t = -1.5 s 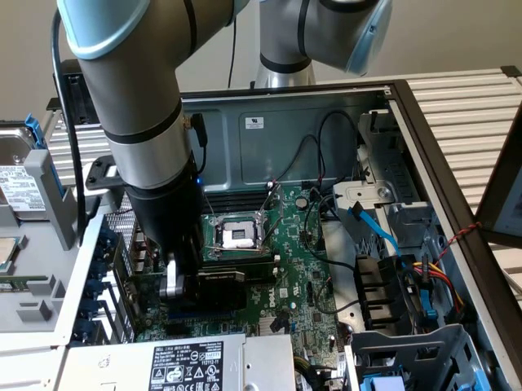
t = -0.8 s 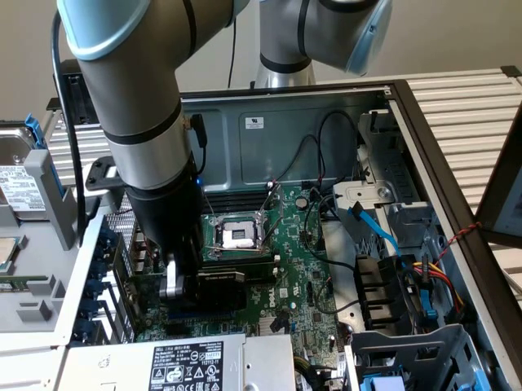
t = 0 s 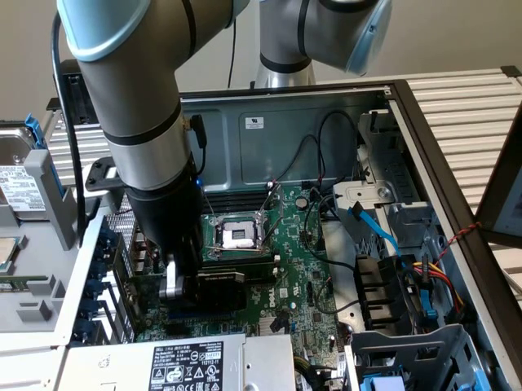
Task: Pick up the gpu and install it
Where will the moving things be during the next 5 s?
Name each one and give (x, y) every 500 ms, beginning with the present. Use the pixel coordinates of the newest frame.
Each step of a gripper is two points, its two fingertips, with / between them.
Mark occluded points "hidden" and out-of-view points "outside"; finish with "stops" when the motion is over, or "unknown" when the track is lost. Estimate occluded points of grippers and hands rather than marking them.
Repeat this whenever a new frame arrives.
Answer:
black two-finger gripper: (188, 300)/(189, 293) (188, 300)/(189, 293) (188, 300)/(189, 293) (188, 300)/(189, 293) (188, 302)/(190, 292) (188, 304)/(190, 291) (188, 305)/(190, 290) (188, 301)/(192, 279) (188, 296)/(194, 266) (188, 287)/(195, 253) (186, 273)/(193, 239)

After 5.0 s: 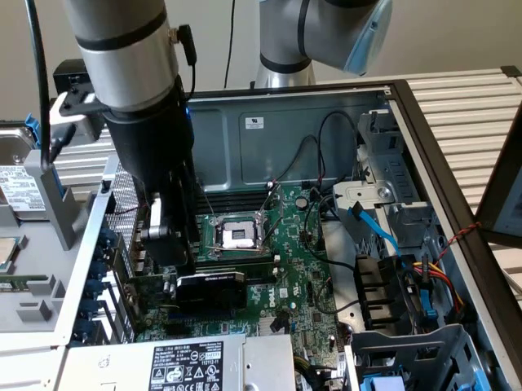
black two-finger gripper: (186, 273)/(193, 239) (185, 270)/(193, 236) (184, 267)/(192, 236) (184, 264)/(190, 240) (183, 261)/(187, 244) (183, 259)/(185, 249) (182, 257)/(183, 253) (181, 261)/(182, 257) (180, 265)/(181, 261) (178, 269)/(179, 264) (176, 272)/(177, 268)

